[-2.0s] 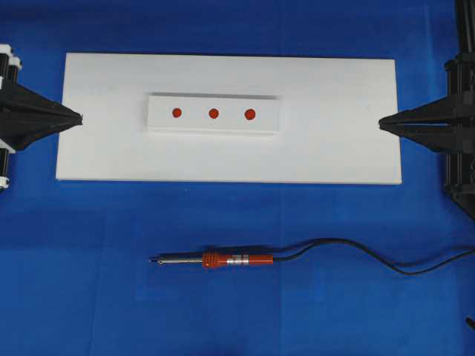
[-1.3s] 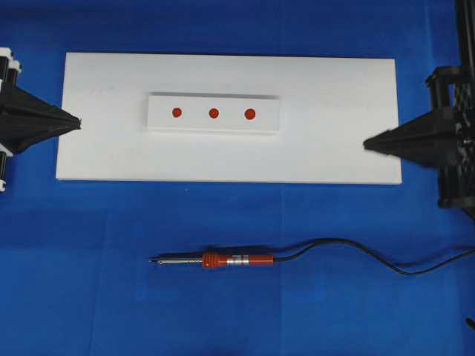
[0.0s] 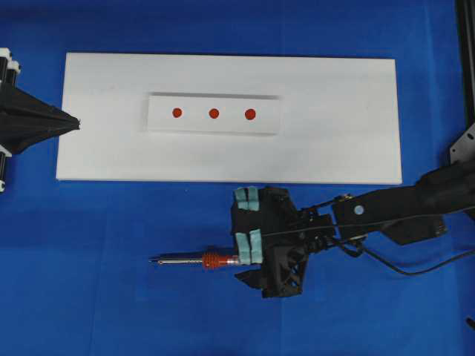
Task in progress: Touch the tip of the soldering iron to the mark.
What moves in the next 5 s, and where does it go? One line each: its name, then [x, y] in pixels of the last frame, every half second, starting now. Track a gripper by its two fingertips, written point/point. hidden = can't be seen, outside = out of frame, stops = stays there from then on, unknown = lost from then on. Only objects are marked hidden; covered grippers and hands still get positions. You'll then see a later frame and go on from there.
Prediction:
red-handled soldering iron: [215, 260] [215, 260] [215, 260] [218, 259] [226, 246] [226, 197] [227, 139] [232, 98] [238, 92] [251, 98] [252, 99]
robot's right gripper: [234, 281]/[235, 235] [230, 288]/[230, 244] [228, 271]/[228, 260] [230, 269]/[230, 262] [248, 261]/[248, 253] [246, 243]/[246, 236] [246, 141]/[247, 134] [252, 99]/[253, 93] [259, 98]/[260, 91] [278, 103]/[279, 97] [275, 103]/[276, 97]

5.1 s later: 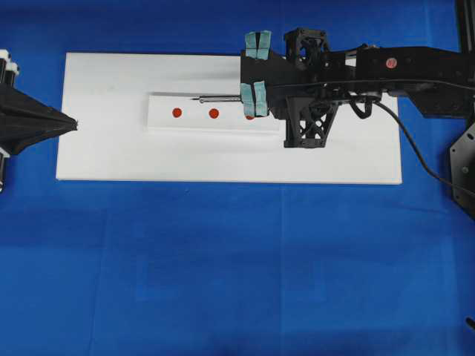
red-handled soldering iron: [252, 99] [239, 109] [230, 112] [227, 111] [226, 110] [225, 110] [225, 110] [225, 109] [232, 92] [248, 72] [266, 76]
robot's right gripper: [274, 103]/[275, 97] [260, 113]/[261, 107] [252, 116]/[253, 110] [253, 115]/[253, 109] [252, 113]/[253, 107] [251, 112]/[252, 106] [252, 112]/[253, 106] [252, 112]/[253, 106] [253, 96]/[254, 90] [263, 78]/[265, 71] [294, 84]/[295, 76]

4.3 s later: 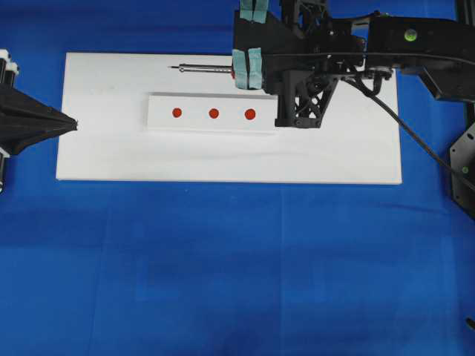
red-handled soldering iron: [240, 70] [258, 74] [276, 78] [288, 83] [275, 96] [259, 109] stops
robot's right gripper: [263, 76]/[264, 69] [273, 79]/[274, 72] [310, 87]/[311, 79] [310, 87]/[312, 80] [296, 100]/[297, 93] [284, 112]/[285, 105] stops

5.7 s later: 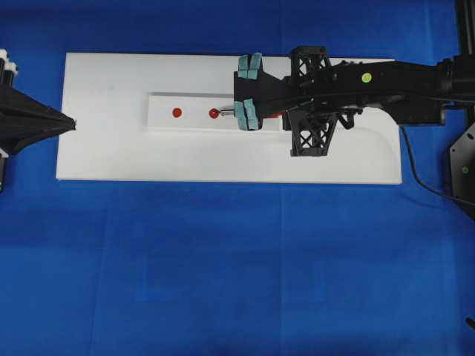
red-handled soldering iron: [257, 111] [270, 84] [284, 83] [298, 89] [313, 94] [310, 101] [303, 108] [296, 114] stops
robot's right gripper: [285, 115]/[286, 109] [295, 88]/[297, 81] [302, 83]/[303, 76] [343, 88]/[344, 81] [343, 96]/[344, 89] [329, 116]/[330, 109] [323, 121]/[324, 115] stops

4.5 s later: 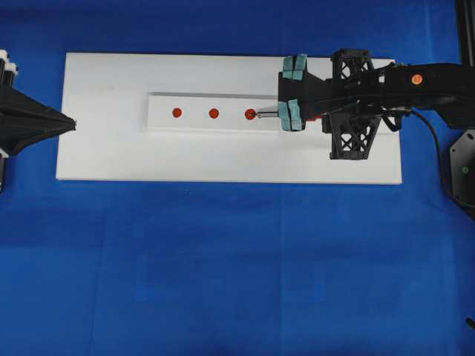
red-handled soldering iron: [296, 114] [297, 111] [298, 107] [312, 86] [318, 77] [326, 119] [330, 175] [318, 208] [305, 241] [259, 242] [231, 240]
robot's right gripper: [323, 119]/[324, 113] [323, 119]/[324, 113] [323, 118]/[324, 112] [334, 86]/[335, 79] [339, 80]/[341, 73] [342, 108]/[344, 101] [351, 188]/[353, 180] [345, 250]/[347, 242] [331, 255]/[332, 248] [268, 253]/[270, 245] [246, 247]/[247, 240]

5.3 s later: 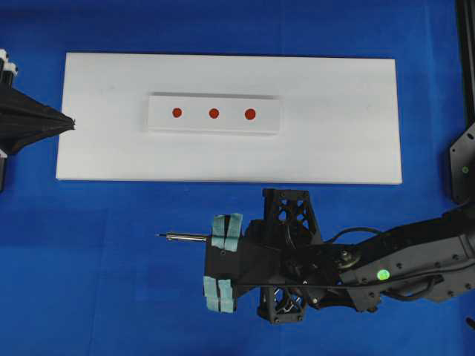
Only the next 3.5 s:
red-handled soldering iron: [230, 240] [221, 246] [216, 250] stops
robot's right gripper: [246, 247]/[247, 240] [241, 251]/[242, 244] [230, 259]/[231, 252] [227, 259]/[228, 253] [225, 272]/[230, 239] [225, 277]/[232, 229] [235, 276]/[243, 222] [224, 195]/[236, 144]

